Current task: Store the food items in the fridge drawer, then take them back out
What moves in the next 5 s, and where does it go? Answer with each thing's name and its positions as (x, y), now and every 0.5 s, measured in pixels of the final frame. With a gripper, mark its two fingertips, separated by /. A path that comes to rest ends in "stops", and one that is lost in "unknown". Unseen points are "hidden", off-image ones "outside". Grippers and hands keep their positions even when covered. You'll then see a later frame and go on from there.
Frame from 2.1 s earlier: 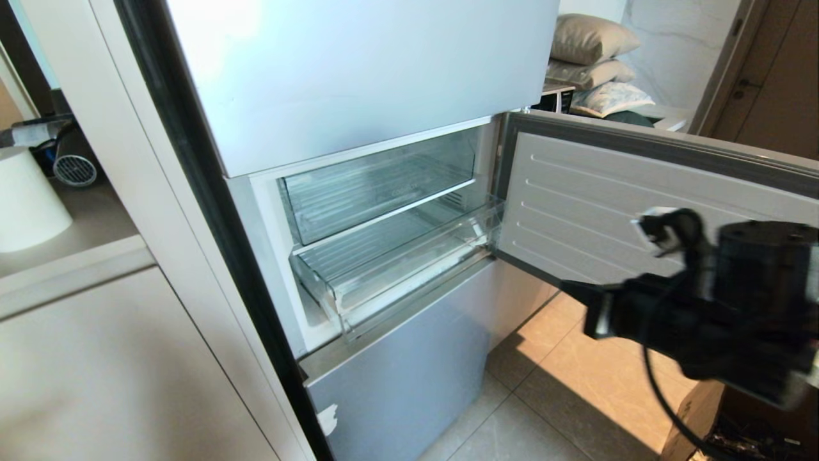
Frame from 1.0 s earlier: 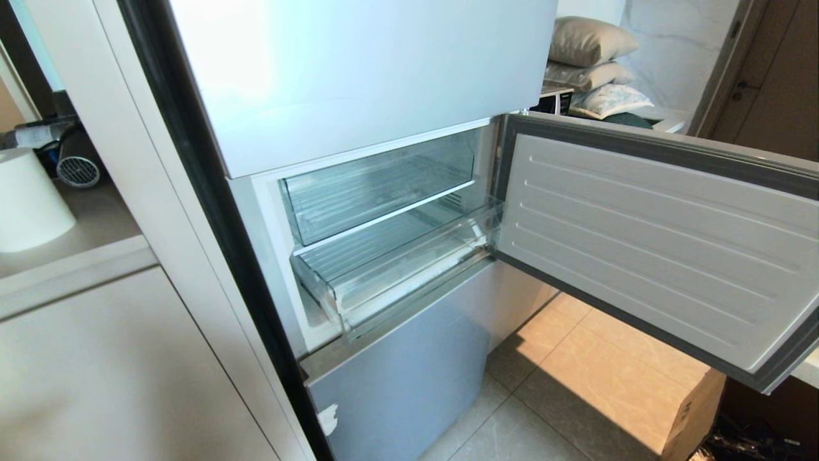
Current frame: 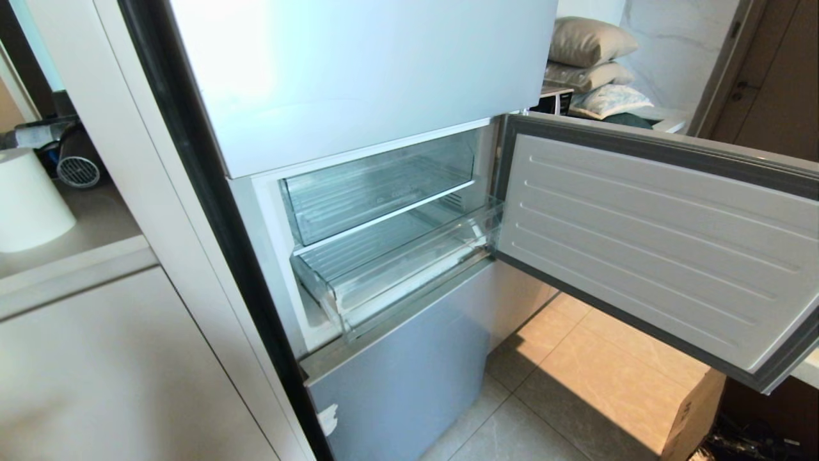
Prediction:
clear plastic drawer: (393, 259) (393, 259) (393, 259) (393, 259) (393, 259) (392, 258) (390, 256) (387, 253) (379, 247) stops
left gripper: outside outside outside (195, 395)/(200, 405) (317, 349)/(321, 356) (347, 332)/(353, 338) (346, 308)/(352, 313) (339, 286)/(347, 289) (320, 271)/(328, 274) (321, 268)/(329, 271) outside

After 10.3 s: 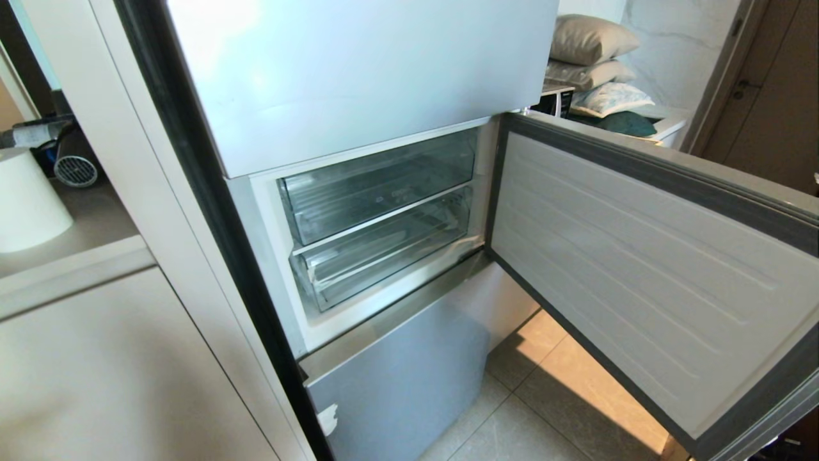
silver fridge door: (671, 269) (663, 284) (627, 298) (525, 292) (453, 282) (407, 262) (385, 240) stops
right gripper: outside outside (669, 245)/(673, 241) (599, 252)/(602, 247) (512, 251)/(516, 247) (444, 249)/(447, 246) (441, 252)/(445, 248) (511, 283)/(515, 279) outside outside outside

